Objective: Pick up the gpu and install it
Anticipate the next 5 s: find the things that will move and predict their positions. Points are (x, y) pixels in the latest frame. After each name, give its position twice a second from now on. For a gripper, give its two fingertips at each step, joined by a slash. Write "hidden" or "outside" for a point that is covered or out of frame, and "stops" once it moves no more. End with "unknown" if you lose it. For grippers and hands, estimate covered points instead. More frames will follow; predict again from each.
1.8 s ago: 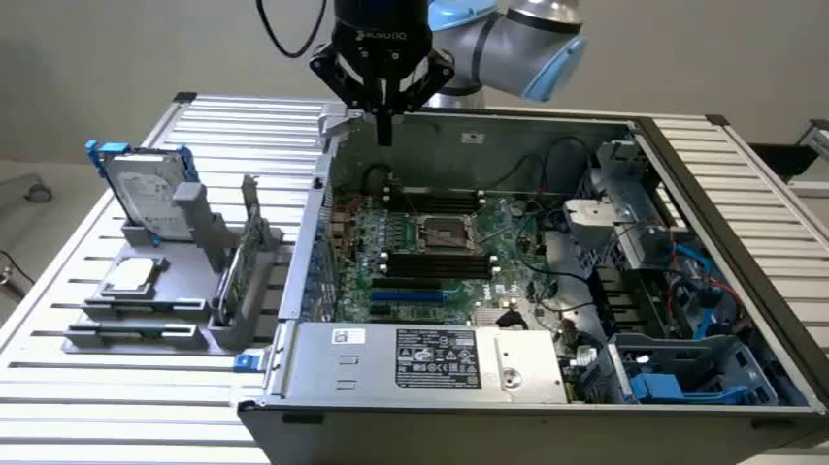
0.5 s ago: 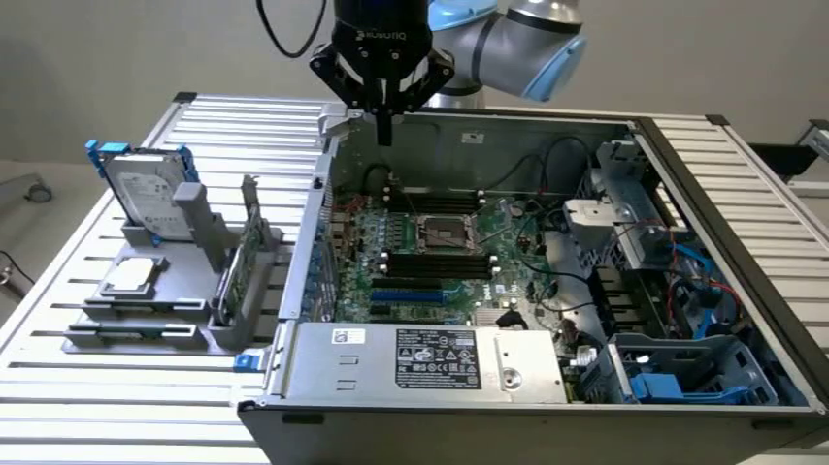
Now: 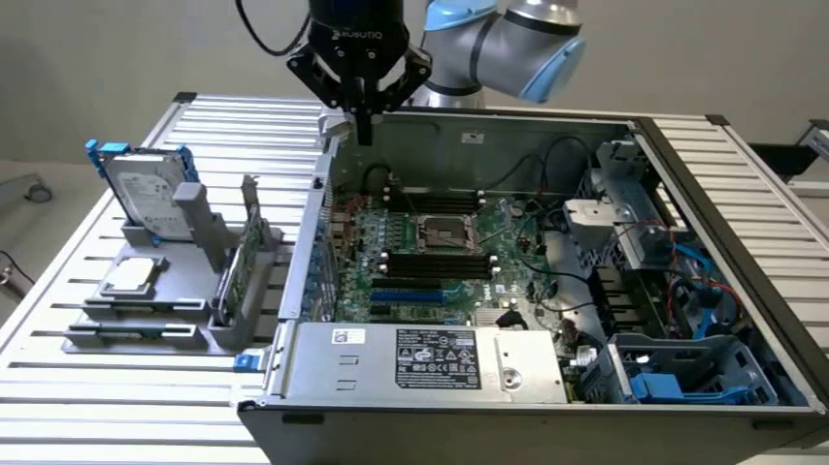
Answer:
gripper: (366, 139)/(365, 139) (344, 140)/(343, 140) (321, 141)/(321, 141) (299, 142)/(298, 142) (276, 144)/(276, 144) (254, 147)/(253, 147) (232, 149)/(232, 149) (213, 152)/(212, 152) stops

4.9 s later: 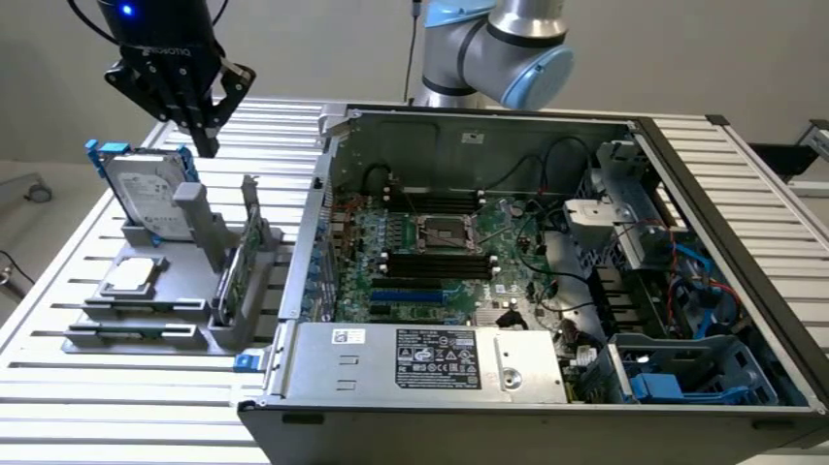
gripper: (210, 153)/(209, 153) (210, 153)/(209, 153) (219, 154)/(200, 152) (225, 156)/(194, 155) (226, 167)/(195, 166) (227, 182)/(196, 180) (229, 196)/(198, 195) (231, 205)/(200, 204) (233, 211)/(203, 210) (235, 217)/(205, 216) (238, 223)/(208, 222)

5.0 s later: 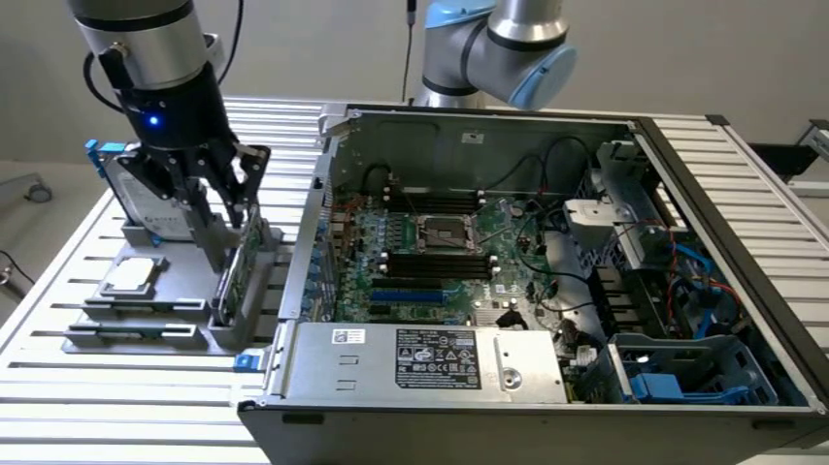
gripper: (238, 223)/(208, 222) (239, 228)/(210, 228) (241, 234)/(212, 234) (243, 239)/(214, 239) (245, 244)/(216, 244) (247, 251)/(219, 250) (249, 256)/(221, 254) stops

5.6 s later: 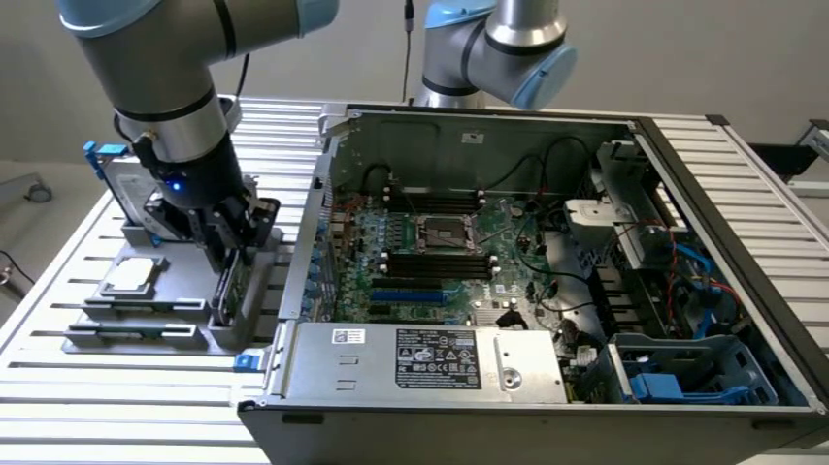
graphics card: (238, 264) (238, 264) (238, 264) (238, 264) (237, 264) (236, 265) (236, 265) (236, 265) (235, 261) (232, 254) (226, 242)
gripper: (249, 260)/(222, 257) (248, 261)/(221, 260) (248, 262)/(221, 261) (248, 263)/(221, 261) (248, 263)/(222, 262) (242, 263)/(228, 262) (242, 263)/(228, 262) (242, 263)/(228, 262) (241, 261)/(227, 261) (237, 251)/(223, 250) (232, 239)/(217, 238)

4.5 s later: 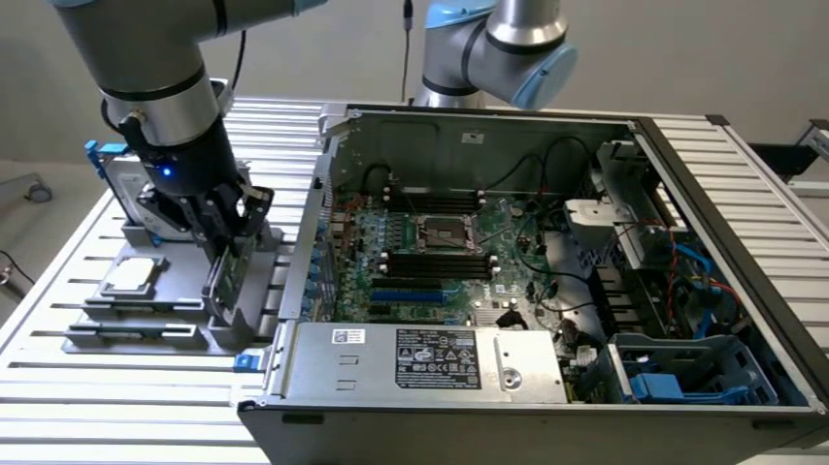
graphics card: (232, 254) (226, 242) (220, 228) (214, 214) (222, 201) (231, 187) (239, 173) (258, 168) (280, 165) (301, 162) (323, 159)
gripper: (237, 251)/(223, 250) (232, 239)/(217, 238) (226, 225)/(211, 224) (221, 210)/(205, 209) (216, 194)/(200, 193) (226, 177)/(209, 176) (244, 159)/(226, 158) (264, 142)/(246, 141) (288, 137)/(270, 136) (313, 137)/(295, 136) (338, 137)/(320, 136)

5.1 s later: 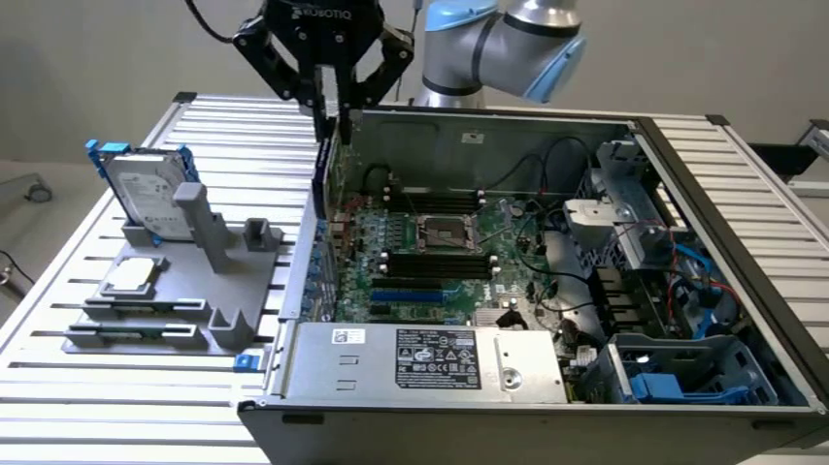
graphics card: (328, 159) (355, 164) (381, 171) (408, 180) (432, 185) (452, 190) stops
gripper: (343, 138)/(325, 136) (368, 143)/(350, 142) (393, 151)/(375, 150) (416, 160)/(399, 158) (439, 166)/(422, 165) (458, 170)/(442, 169) stops

